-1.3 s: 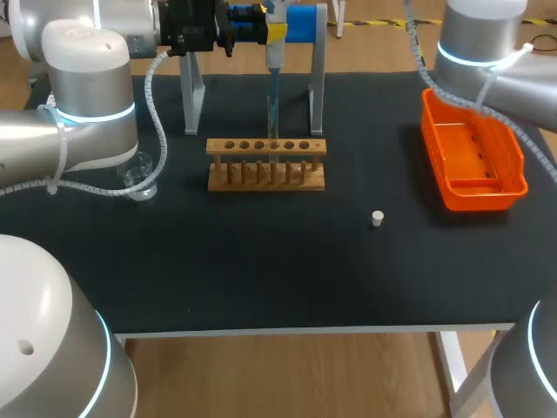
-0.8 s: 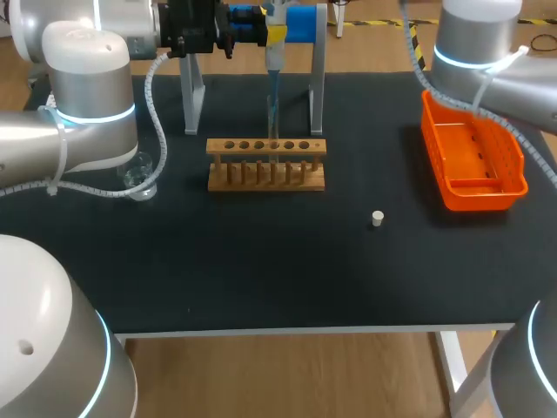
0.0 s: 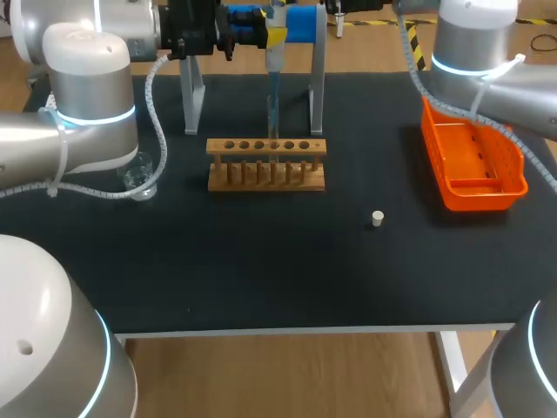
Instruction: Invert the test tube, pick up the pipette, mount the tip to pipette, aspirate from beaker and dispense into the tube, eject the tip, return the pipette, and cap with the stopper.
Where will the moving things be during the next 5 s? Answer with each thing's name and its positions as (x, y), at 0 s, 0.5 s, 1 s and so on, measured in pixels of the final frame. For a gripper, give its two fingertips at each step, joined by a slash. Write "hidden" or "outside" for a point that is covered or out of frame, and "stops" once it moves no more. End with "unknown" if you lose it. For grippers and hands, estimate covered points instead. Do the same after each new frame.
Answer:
robot's right gripper: outside outside (297, 3)/outside (336, 79)/(330, 46) (309, 111)/(303, 82) (290, 130)/(282, 103) (274, 139)/(269, 111) (267, 147)/(264, 117) (263, 150)/(261, 120) stops

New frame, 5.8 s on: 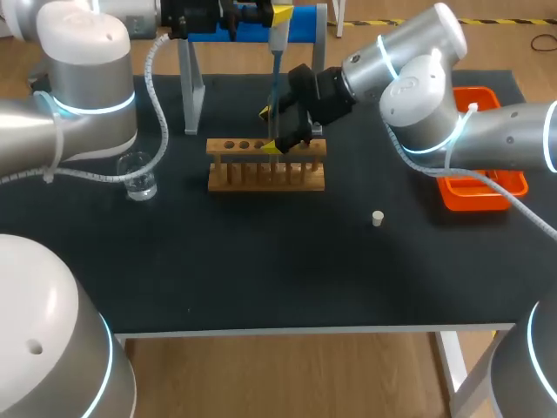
white and blue pipette: (279, 24) (282, 15) (274, 6) (231, 44) (231, 107) (252, 113) (273, 119) stops
clear pipette tip: (274, 111) (275, 101) (264, 91) (218, 124) (228, 178) (246, 184) (264, 190) stops
robot's left gripper: outside/(293, 7) outside outside (242, 12)/(246, 23) (240, 77)/(243, 89) (270, 93)/(273, 105) (287, 94)/(289, 105) stops
robot's right gripper: (261, 150)/(259, 121) (261, 150)/(259, 121) (261, 150)/(259, 121) (260, 150)/(259, 121) (260, 150)/(259, 121) (260, 150)/(259, 121) (260, 150)/(259, 121) (262, 149)/(261, 120) (291, 149)/(290, 116) (317, 151)/(316, 112) (317, 147)/(311, 109)

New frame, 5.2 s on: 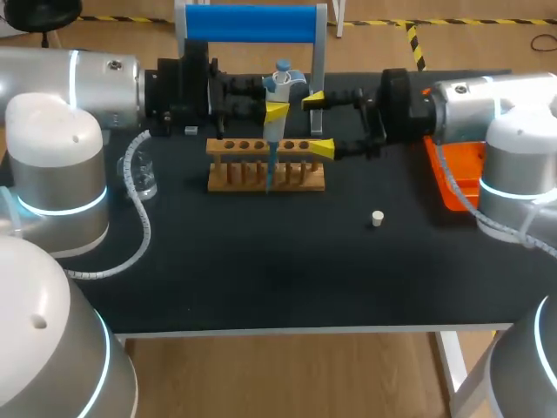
white and blue pipette: (277, 119) (277, 119) (277, 119) (277, 119) (277, 119) (277, 119) (279, 118) (281, 115) (290, 112) (321, 109) (345, 104)
clear pipette tip: (268, 191) (268, 191) (268, 191) (268, 191) (268, 191) (268, 191) (270, 189) (273, 185) (281, 181) (310, 179) (330, 175)
robot's left gripper: (287, 93)/(289, 104) (287, 93)/(289, 104) (287, 93)/(289, 104) (287, 93)/(289, 104) (287, 93)/(289, 104) (287, 93)/(289, 104) (287, 93)/(289, 104) (286, 92)/(288, 103) (285, 80)/(291, 117) stops
robot's right gripper: (306, 145)/(299, 107) (281, 140)/(274, 111) (269, 138)/(263, 109) (261, 134)/(257, 110) (256, 130)/(254, 113) (258, 127)/(256, 111) (256, 127)/(254, 111) (255, 126)/(254, 115) (272, 121)/(271, 110) (319, 115)/(317, 104) (322, 115)/(320, 104)

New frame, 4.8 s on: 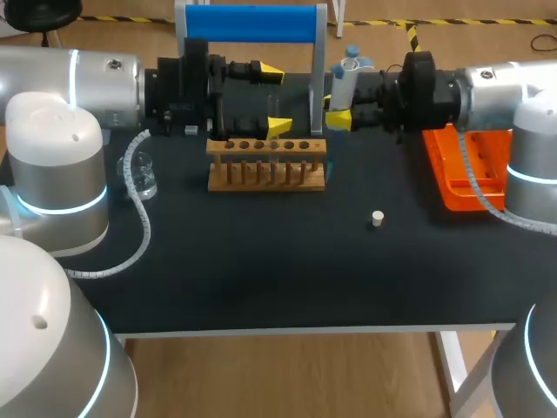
white and blue pipette: (340, 106) (351, 100) (403, 93) (454, 79) (501, 63) (519, 64) (528, 71) stops
clear pipette tip: (326, 177) (335, 172) (379, 169) (423, 152) (465, 131) (480, 134) (487, 141) stops
robot's left gripper: (284, 78)/(291, 119) (284, 78)/(291, 119) (284, 78)/(291, 119) (284, 78)/(291, 119) (284, 78)/(291, 119) (284, 78)/(291, 119) (284, 78)/(291, 119) (284, 78)/(291, 119) (284, 78)/(291, 119) (284, 78)/(291, 119) (300, 73)/(310, 113)
robot's right gripper: (322, 115)/(320, 104) (327, 111)/(325, 100) (383, 106)/(380, 95) (445, 84)/(441, 73) (483, 71)/(479, 61) (504, 71)/(499, 62) (512, 81)/(507, 72) stops

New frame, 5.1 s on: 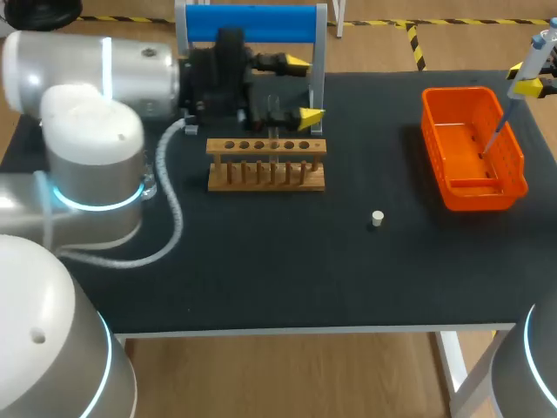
robot's left gripper: (313, 70)/(324, 110) (379, 45)/(395, 80) (446, 34)/(463, 64) (484, 45)/(488, 51) (485, 49)/(485, 49) (503, 43)/(503, 43) (513, 33)/(513, 33) (530, 24)/(530, 24) (540, 22)/(540, 22) (546, 22)/(546, 22) (548, 25)/(548, 25)

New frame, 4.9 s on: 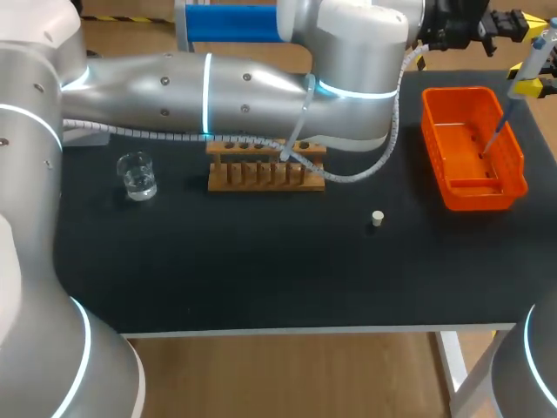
clear pipette tip: (489, 145) (489, 145) (490, 146) (490, 150) (479, 167) (469, 183) (463, 192) stops
robot's left gripper: (547, 25)/(547, 25) (549, 27)/(549, 27) (545, 32)/(545, 32) (543, 37)/(543, 37) (540, 41)/(540, 41) (532, 20)/(539, 32) (492, 8)/(512, 39) (451, 24)/(466, 55) (392, 56)/(408, 86) (351, 83)/(367, 116) (322, 92)/(342, 127)

